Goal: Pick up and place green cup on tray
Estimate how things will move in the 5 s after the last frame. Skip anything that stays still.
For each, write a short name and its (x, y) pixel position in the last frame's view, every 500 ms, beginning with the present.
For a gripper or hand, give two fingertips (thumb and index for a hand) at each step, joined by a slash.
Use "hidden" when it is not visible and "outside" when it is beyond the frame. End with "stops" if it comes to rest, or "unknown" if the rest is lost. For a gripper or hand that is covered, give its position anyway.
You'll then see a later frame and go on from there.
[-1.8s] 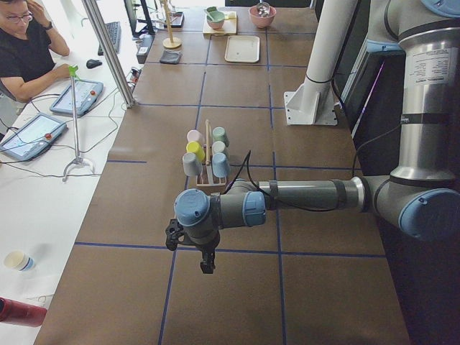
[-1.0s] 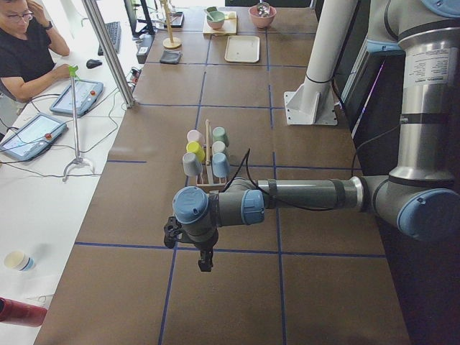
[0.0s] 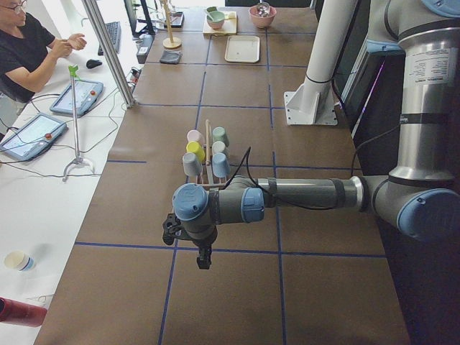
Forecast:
human hand on the left: (67, 40)/(72, 46) (69, 41)/(76, 46) (71, 39)/(79, 44) (73, 37)/(82, 41) stops
human hand on the right: (77, 35)/(85, 36) (76, 42)/(85, 45) (78, 43)/(87, 46) (81, 39)/(90, 43) stops
robot's right gripper: (232, 9)/(232, 4) (233, 14)/(234, 10) (239, 28)/(241, 24) (245, 37)/(246, 32) (246, 41)/(247, 36) (247, 42)/(248, 37) (245, 43)/(247, 39) (247, 45)/(248, 40) stops

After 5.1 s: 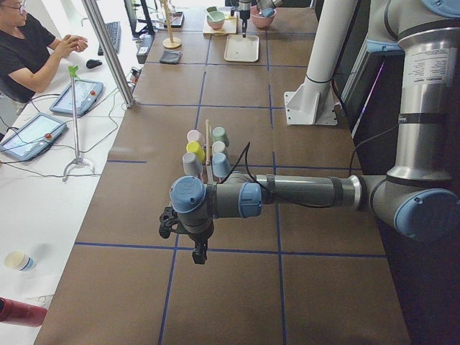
cream tray: (241, 48) (239, 46) (235, 48) (229, 61) (223, 74) (223, 87) (229, 100) (232, 108) stops
human hand on the left: (72, 36)/(80, 40) (71, 36)/(80, 40) (70, 36)/(78, 40) (64, 35)/(72, 40) (59, 34)/(66, 40) (53, 33)/(59, 38) (45, 31)/(51, 34) (40, 27)/(47, 30) (38, 23)/(48, 27) stops
human hand on the right: (79, 37)/(88, 40) (79, 37)/(87, 40) (77, 37)/(85, 40) (70, 38)/(77, 41) (64, 39)/(69, 42) (58, 38)/(60, 41) (53, 34)/(50, 37) (45, 28)/(39, 28) (40, 23)/(34, 22) (44, 24)/(38, 26) (46, 24)/(40, 26)
robot's left gripper: (204, 258)/(208, 231) (204, 258)/(208, 231) (204, 258)/(208, 231) (203, 256)/(207, 230) (201, 255)/(206, 228) (201, 254)/(205, 228) (202, 255)/(206, 229) (200, 254)/(205, 228) (185, 230)/(193, 205) (186, 186)/(198, 166) (194, 156)/(210, 143)
robot's right gripper: (246, 44)/(246, 44) (244, 42)/(244, 42) (241, 34)/(241, 34) (230, 34)/(231, 34) (223, 52)/(224, 52) (229, 77)/(229, 77) (234, 85)/(234, 84) (232, 83)/(232, 81) (221, 66)/(223, 62) (214, 48)/(215, 42) (216, 33)/(215, 27)

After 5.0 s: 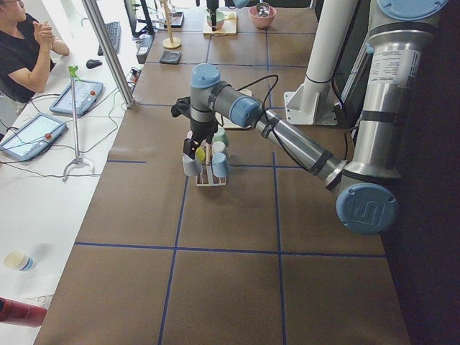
human hand on the right: (46, 24)/(40, 26) (45, 27)/(39, 29) (45, 29)/(38, 32) (44, 31)/(37, 34) (43, 31)/(37, 35) (43, 31)/(37, 35) (43, 32)/(37, 35) (42, 31)/(36, 35) (42, 30)/(36, 34) (43, 31)/(37, 35) (43, 32)/(38, 37)
robot's left gripper: (193, 158)/(209, 144) (203, 133)/(222, 128) (205, 118)/(225, 121) (198, 108)/(219, 117) (197, 105)/(218, 115) (194, 100)/(215, 113) (196, 97)/(214, 113) (202, 90)/(216, 107) (209, 89)/(221, 106) (217, 96)/(227, 112) (222, 108)/(231, 121)
robot's right gripper: (216, 34)/(215, 28) (219, 24)/(218, 19) (218, 22)/(217, 16) (217, 17)/(215, 12) (219, 16)/(217, 11) (220, 17)/(218, 11) (217, 16)/(215, 11) (217, 19)/(215, 13) (222, 20)/(218, 14) (226, 23)/(224, 18) (228, 24)/(226, 19)

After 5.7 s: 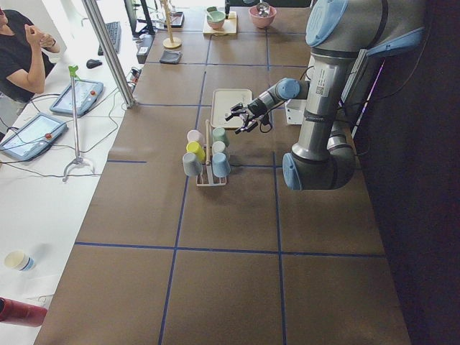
green cup: (221, 137) (221, 137) (221, 137) (221, 137) (221, 137) (221, 137) (220, 136) (219, 134) (218, 130) (218, 125) (218, 117)
human hand on the left: (27, 26)/(37, 29) (32, 37)/(44, 45) (39, 50)/(49, 57) (45, 62)/(53, 68) (46, 66)/(53, 71) (48, 70)/(53, 73) (49, 73)/(53, 75) outside outside outside outside
human hand on the right: (44, 34)/(40, 40) (43, 44)/(41, 53) (44, 53)/(46, 60) (45, 60)/(52, 65) outside outside outside outside outside outside outside
robot's left gripper: (226, 121)/(235, 133) (226, 128)/(234, 139) (220, 130)/(229, 141) (217, 132)/(226, 143) (215, 135)/(224, 145) (213, 135)/(222, 146) (213, 136)/(220, 145) (212, 134)/(219, 143) (212, 130)/(218, 139) (212, 125)/(218, 134) (209, 117)/(216, 126)

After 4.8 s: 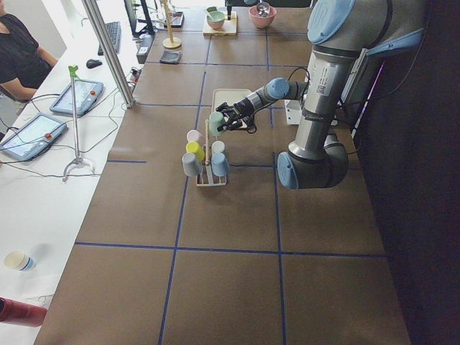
green cup: (217, 122) (219, 109) (221, 95) (224, 89) (228, 86) (230, 83) (231, 80) (232, 81) (232, 84) (231, 88) (229, 90)
robot's left gripper: (210, 121)/(217, 130) (207, 110)/(214, 120) (211, 92)/(218, 104) (219, 88)/(229, 98) (222, 86)/(231, 90) (223, 86)/(231, 85) (227, 86)/(235, 82) (227, 89)/(235, 84) (228, 90)/(236, 85) (227, 93)/(235, 88) (225, 96)/(233, 91)

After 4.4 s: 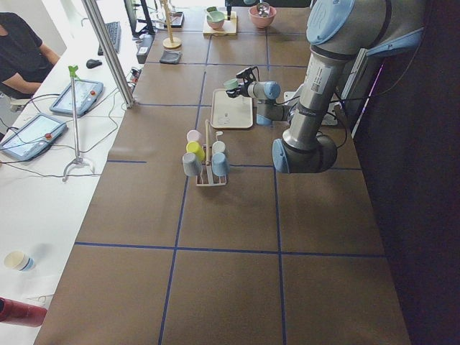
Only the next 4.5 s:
green cup: (231, 87) (230, 90) (228, 92) (227, 94) (227, 97) stops
robot's left gripper: (227, 92)/(236, 87) (225, 96)/(233, 91) (224, 97)/(231, 92) (222, 98)/(230, 93) (221, 98)/(231, 93) (219, 95)/(231, 89) (214, 81)/(226, 75) (199, 80)/(213, 72) (173, 107)/(186, 93) (158, 180)/(170, 159)

